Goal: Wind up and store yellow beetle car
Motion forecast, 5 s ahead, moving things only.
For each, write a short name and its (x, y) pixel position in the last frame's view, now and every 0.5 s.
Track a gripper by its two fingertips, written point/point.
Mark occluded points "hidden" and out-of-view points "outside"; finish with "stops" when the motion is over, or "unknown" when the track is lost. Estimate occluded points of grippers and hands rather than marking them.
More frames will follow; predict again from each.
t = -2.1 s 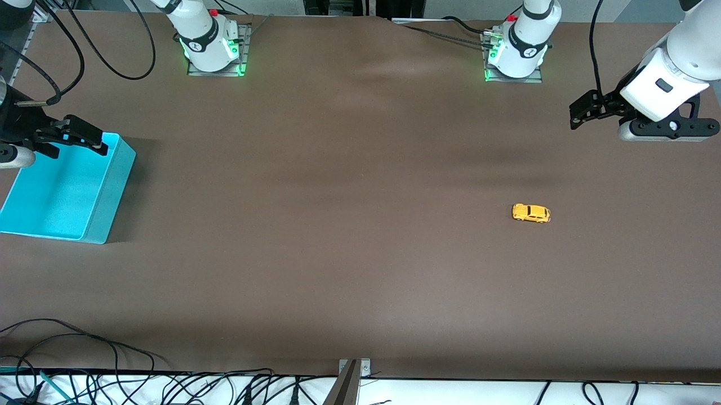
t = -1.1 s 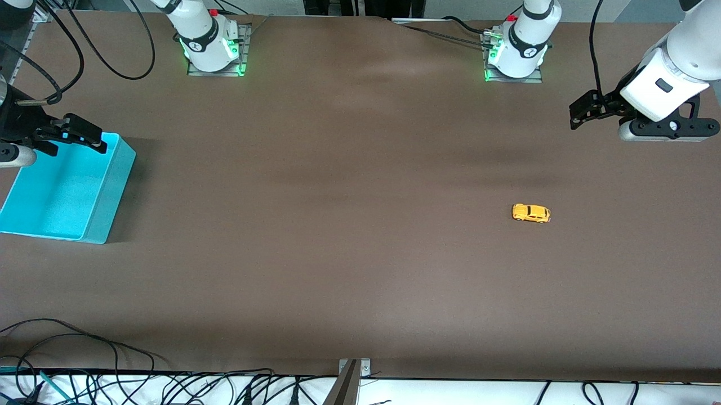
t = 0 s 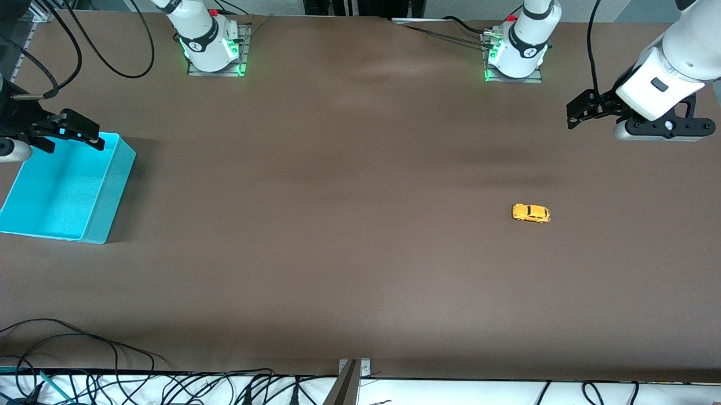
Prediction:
robot's left gripper: (571, 123)/(616, 124) (571, 123)/(616, 124) (570, 122)/(616, 123) (571, 121)/(616, 122) (572, 120)/(617, 121) (572, 120)/(617, 121) (572, 120)/(617, 121) (572, 120)/(617, 121) (581, 121)/(623, 137) (597, 128)/(627, 157) (559, 160)/(575, 192)

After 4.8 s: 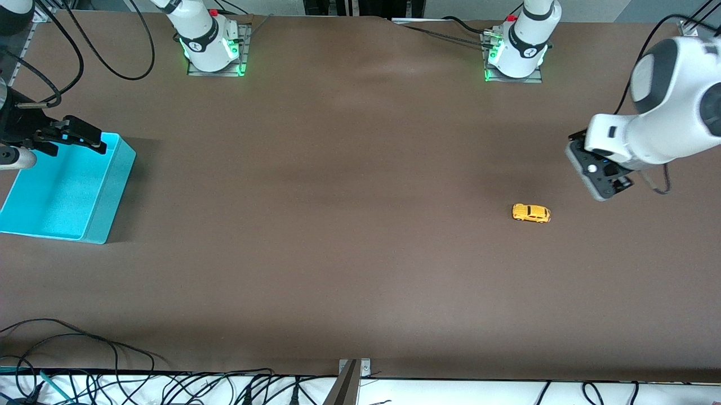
yellow toy beetle car: (531, 213) (531, 213) (531, 213) (531, 213) (531, 213) (534, 213) (545, 214) (571, 214) (586, 214) stops
robot's left gripper: (573, 151)/(594, 183) (546, 174)/(554, 205) (536, 191)/(537, 220) (538, 195)/(538, 223) (537, 205)/(537, 218) (540, 207)/(540, 218) (549, 207)/(550, 219) (577, 207)/(578, 219) (594, 207)/(595, 219) stops

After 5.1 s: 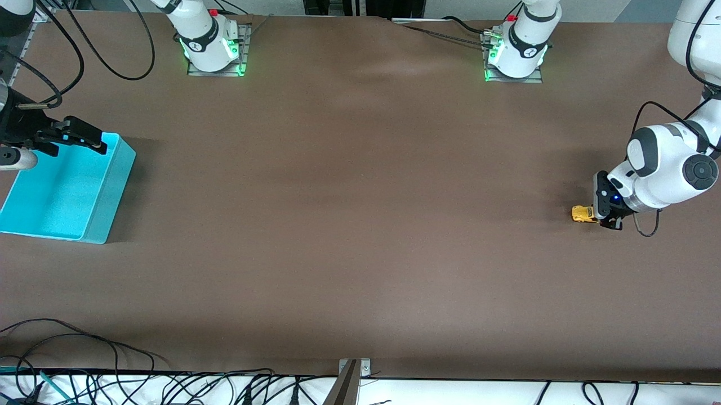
yellow toy beetle car: (590, 214) (564, 212) (460, 207) (308, 199) (185, 193) (148, 192) stops
robot's left gripper: (597, 208)/(598, 220) (606, 202)/(608, 228) (652, 181)/(658, 215) (653, 168)/(665, 205) (655, 141)/(678, 177) (638, 120)/(673, 151) (596, 104)/(642, 121) (593, 103)/(636, 118) stops
robot's right gripper: (59, 152)/(103, 150) (59, 152)/(103, 150) (59, 152)/(103, 150) (59, 152)/(103, 150) (59, 152)/(103, 150) (64, 153)/(108, 150) (77, 166)/(119, 163) (97, 192)/(136, 184) (114, 201)/(148, 184) (118, 208)/(144, 185) (130, 208)/(146, 181)

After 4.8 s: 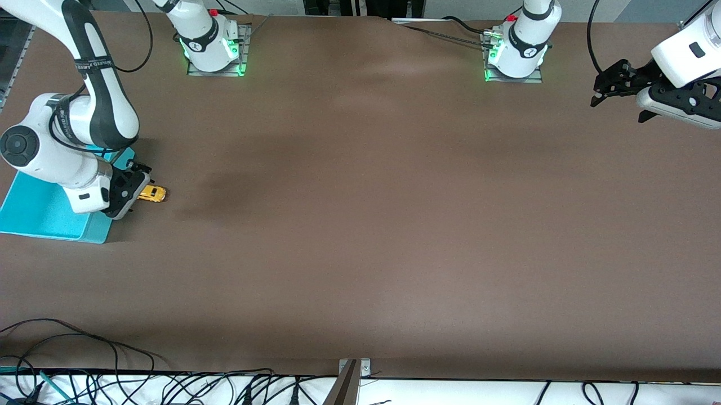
yellow toy beetle car: (148, 192) (148, 192) (148, 192) (148, 192) (151, 189) (145, 189) (127, 180) (84, 161) (68, 158) (76, 167) (80, 171)
robot's right gripper: (129, 208)/(149, 182) (128, 205)/(140, 177) (132, 202)/(140, 174) (138, 200)/(144, 173) (146, 196)/(148, 182) (141, 197)/(142, 183) (123, 189)/(123, 174) (78, 169)/(76, 155) (59, 162)/(55, 149) (77, 175)/(72, 163) (78, 179)/(72, 163)

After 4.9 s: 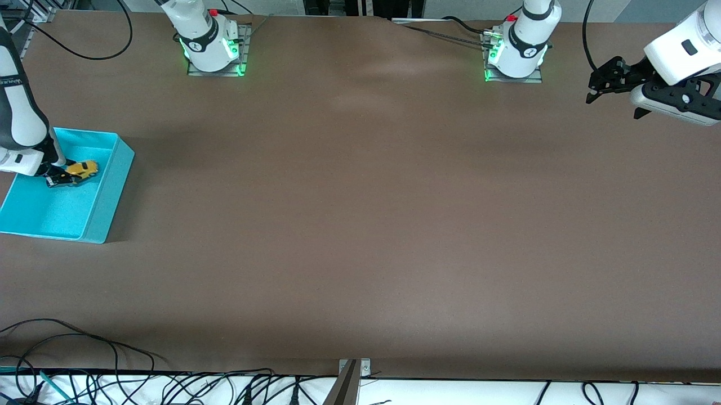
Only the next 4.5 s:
robot's right gripper: (78, 177)/(73, 164) (74, 183)/(66, 157) (71, 185)/(70, 155) (80, 184)/(87, 151) (90, 175)/(112, 143) (95, 159)/(133, 138) (77, 143)/(122, 133) (69, 130)/(116, 123) (66, 122)/(114, 116) (65, 124)/(112, 118)

